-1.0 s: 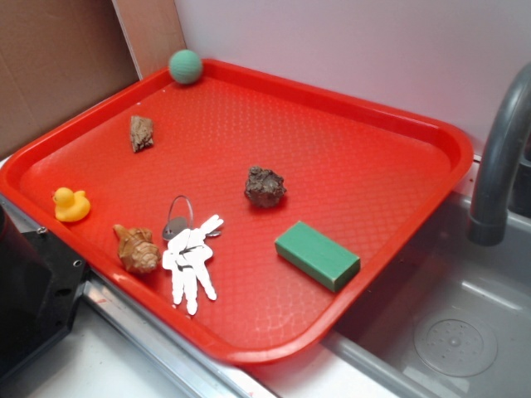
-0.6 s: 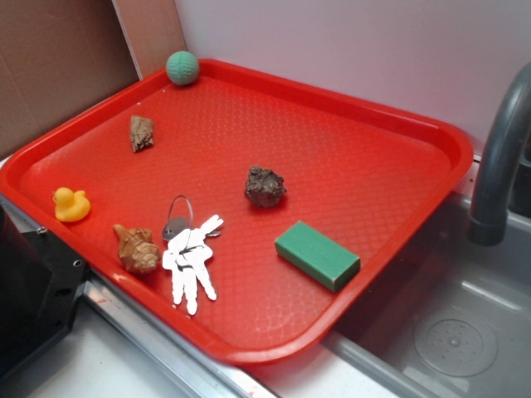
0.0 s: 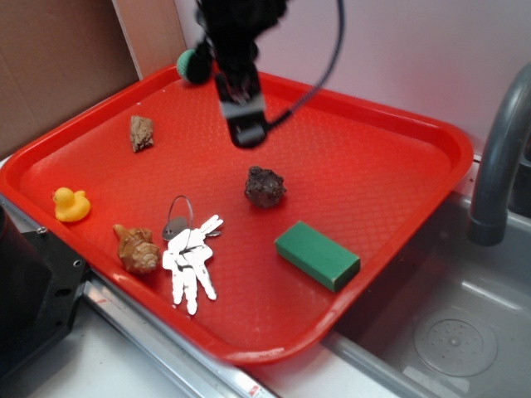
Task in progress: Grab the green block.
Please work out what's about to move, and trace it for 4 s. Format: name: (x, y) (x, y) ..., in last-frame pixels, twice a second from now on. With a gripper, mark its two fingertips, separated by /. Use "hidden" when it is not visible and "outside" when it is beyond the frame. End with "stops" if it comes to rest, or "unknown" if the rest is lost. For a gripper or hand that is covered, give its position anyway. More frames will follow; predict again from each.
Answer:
green block: (317, 256) (317, 256) (317, 256) (317, 256) (317, 256) (314, 253) (257, 201) (174, 98) (93, 4)
robot's right gripper: (238, 75)/(252, 128) (298, 171)/(267, 231) (310, 221)/(262, 279) (339, 221)/(296, 282) (346, 229)/(304, 288) (359, 239)/(324, 288) (293, 208)/(272, 245) (175, 72)/(177, 84) (115, 6)/(133, 8)

